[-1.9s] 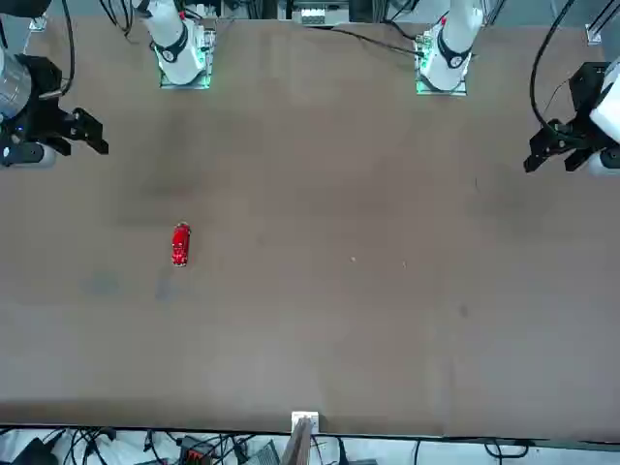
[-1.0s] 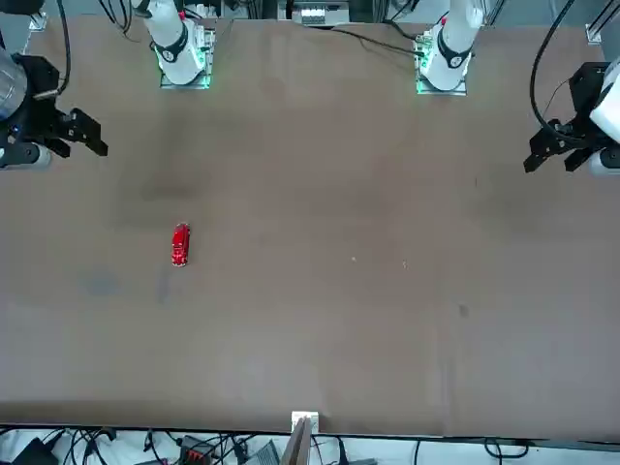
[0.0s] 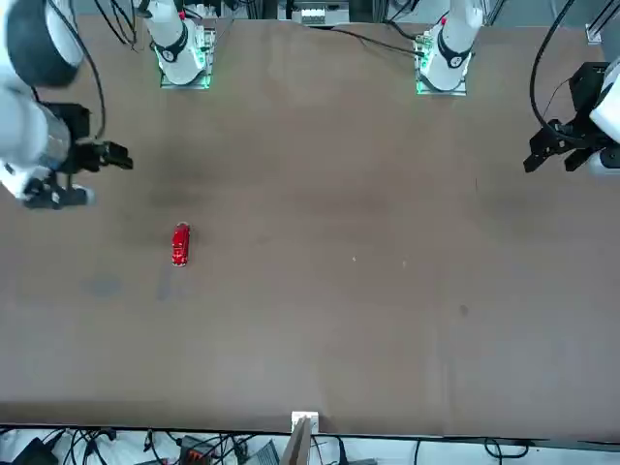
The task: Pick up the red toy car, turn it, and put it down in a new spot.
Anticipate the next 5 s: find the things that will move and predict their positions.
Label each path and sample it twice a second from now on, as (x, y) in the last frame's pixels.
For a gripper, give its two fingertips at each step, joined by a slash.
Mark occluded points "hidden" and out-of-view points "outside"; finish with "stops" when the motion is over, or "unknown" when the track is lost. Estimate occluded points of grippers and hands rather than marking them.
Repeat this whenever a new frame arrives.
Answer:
red toy car: (180, 245) (180, 245) (180, 245) (180, 245) (180, 245) (180, 244) (161, 232) (131, 228) (92, 232) (52, 235) (27, 246)
left gripper: (131, 167)/(97, 170) (161, 214)/(132, 216) (177, 241)/(151, 241) (186, 243)/(161, 242) (192, 244)/(169, 243) (188, 243)/(171, 242) (169, 233)/(151, 230) (138, 228)/(122, 228) (97, 227)/(84, 237) (56, 226)/(46, 246) (32, 235)/(23, 258)

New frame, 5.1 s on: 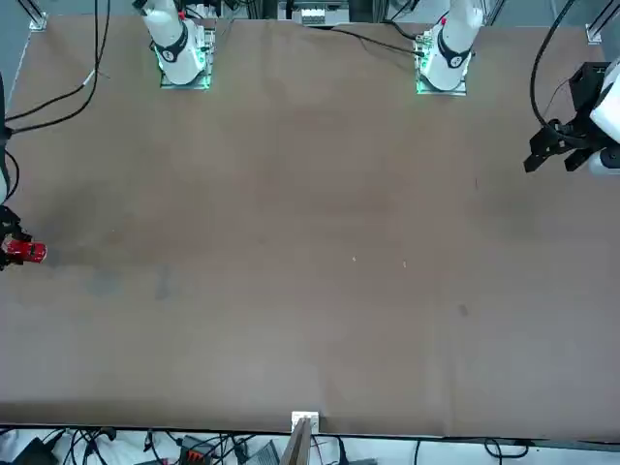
red toy car: (25, 251) (23, 256) (28, 259) (33, 262) (33, 276) (32, 280) stops
left gripper: (30, 239)/(21, 263) (28, 245)/(18, 268) (32, 248)/(23, 270) (36, 251)/(27, 273) (37, 263)/(26, 287) (35, 264)/(22, 293) (32, 257)/(18, 288) (35, 239)/(19, 261) (39, 222)/(19, 233) (49, 197)/(23, 199) (73, 160)/(35, 156)

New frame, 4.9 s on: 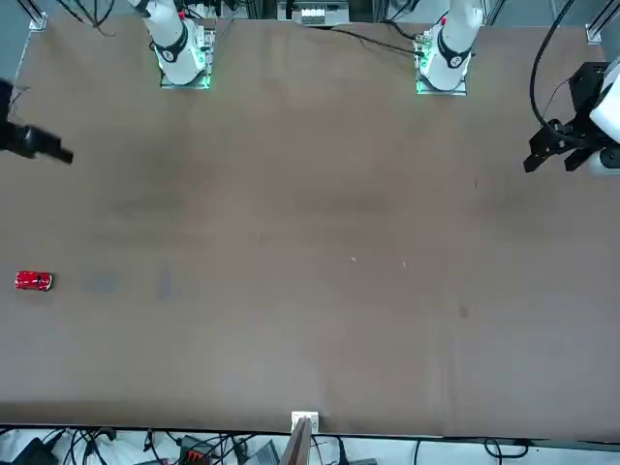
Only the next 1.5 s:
left gripper: (71, 162)/(33, 157) (78, 156)/(41, 153) (86, 150)/(48, 149) (92, 145)/(54, 146)

